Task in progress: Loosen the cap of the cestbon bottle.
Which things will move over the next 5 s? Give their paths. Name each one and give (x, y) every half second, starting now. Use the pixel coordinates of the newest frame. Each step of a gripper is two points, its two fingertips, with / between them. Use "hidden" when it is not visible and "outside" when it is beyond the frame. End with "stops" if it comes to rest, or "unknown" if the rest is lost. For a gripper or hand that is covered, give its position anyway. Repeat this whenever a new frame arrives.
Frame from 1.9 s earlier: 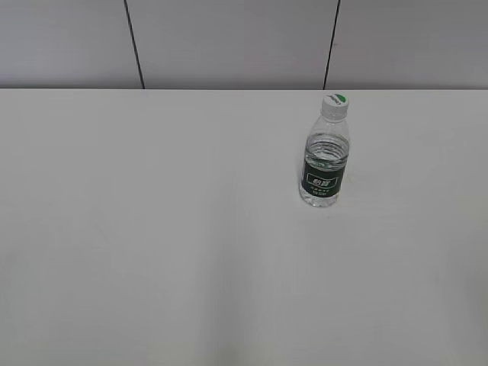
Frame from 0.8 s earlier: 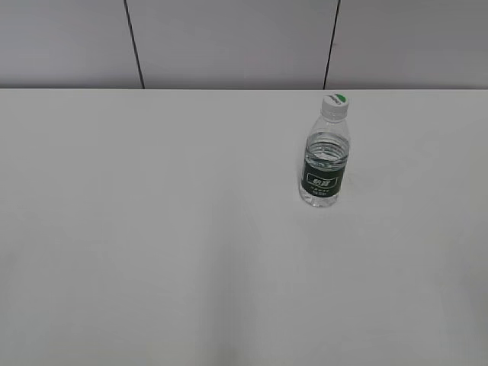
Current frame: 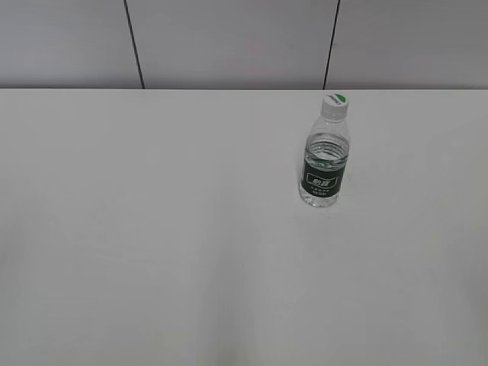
robot's left gripper: outside outside outside (42, 68)/(82, 83) (108, 78)/(142, 95) (187, 130)/(208, 151) (251, 146)/(263, 168) (278, 158)/(285, 178) (279, 153)/(288, 173) (283, 147)/(298, 173) (314, 154)/(328, 181)

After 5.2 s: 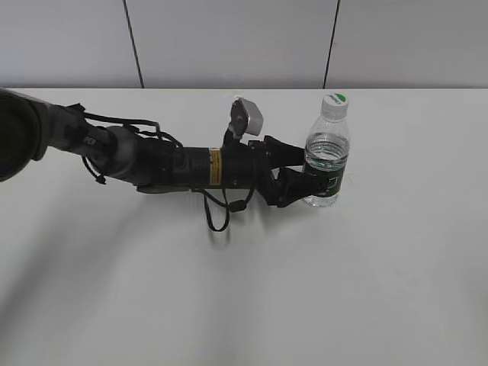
clear water bottle with green label: (326, 156) (326, 156) (326, 153) (330, 158) (338, 180) (346, 190) stops
white and green bottle cap: (335, 105) (335, 105) (334, 101) (338, 104) (349, 125) (359, 135) stops
robot's left gripper: (321, 157)/(336, 183) (340, 161)/(357, 188) (338, 166)/(353, 187) (345, 173)/(356, 194) (355, 194)/(360, 220) (363, 202)/(367, 231) stops
robot's right gripper: outside outside outside outside outside outside outside (452, 115)/(481, 116) (371, 82)/(401, 90) (349, 115)/(381, 117) (344, 123)/(379, 124)

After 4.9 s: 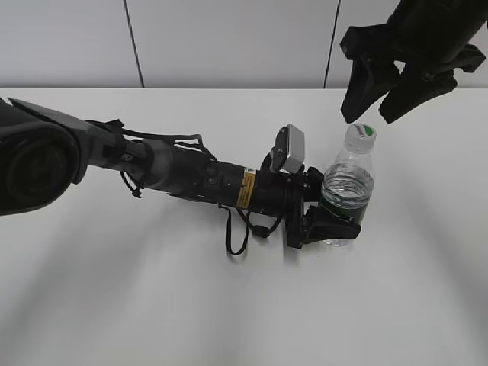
robot's right gripper: (347, 119)/(380, 120) (350, 137)/(389, 138) (350, 142)/(377, 143) (354, 144)/(372, 140) (357, 148)/(368, 137) (329, 118)/(375, 129) (350, 139)/(374, 143) (356, 147)/(367, 137) (340, 148)/(364, 131) (332, 117)/(377, 126) (342, 139)/(374, 143)

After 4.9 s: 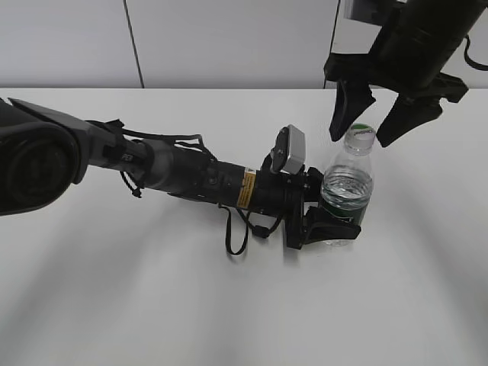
robot's right gripper: (337, 138)/(376, 144) (350, 143)/(370, 141) (357, 148)/(361, 134) (333, 142)/(366, 131) (332, 130)/(376, 137) (348, 136)/(374, 138) (353, 140)/(370, 135) (353, 145)/(363, 129) (333, 120)/(381, 124) (333, 130)/(377, 137) (337, 141)/(376, 147)

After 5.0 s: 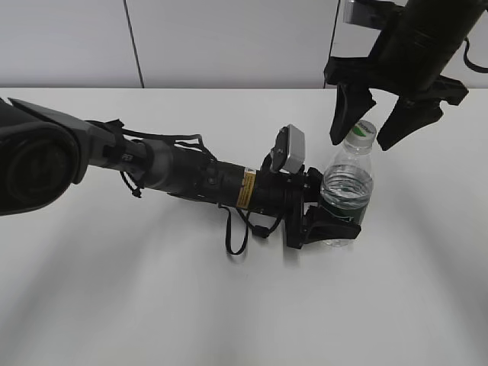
white and green bottle cap: (361, 133) (361, 134) (362, 134) (362, 127) (370, 125) (403, 172) (436, 218) (434, 243) (429, 245) (426, 246) (425, 246)
robot's right gripper: (337, 141)/(376, 147) (346, 144)/(369, 144) (354, 150)/(364, 139) (358, 141)/(366, 129) (365, 121)/(378, 111) (442, 130)/(462, 128) (432, 233)/(454, 232) (420, 253)/(440, 253) (418, 251)/(438, 250) (416, 252)/(440, 251) (408, 245)/(447, 244)

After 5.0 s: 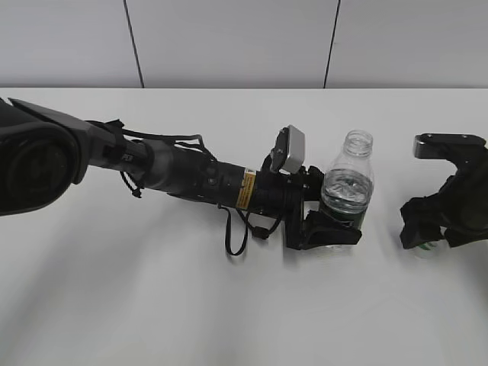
robot's left gripper: (365, 201)/(368, 238) (340, 206)/(340, 241) (308, 181)/(305, 203) (295, 128)/(301, 145) (237, 123)/(253, 134) (203, 140)/(224, 151) (176, 138)/(198, 156) (83, 204)/(112, 217) outside/(24, 165) outside outside
robot's right gripper: (408, 245)/(447, 244) (410, 234)/(450, 233) (411, 236)/(451, 236) (417, 224)/(459, 224) (430, 213)/(474, 212) (460, 211)/outside outside outside outside stops

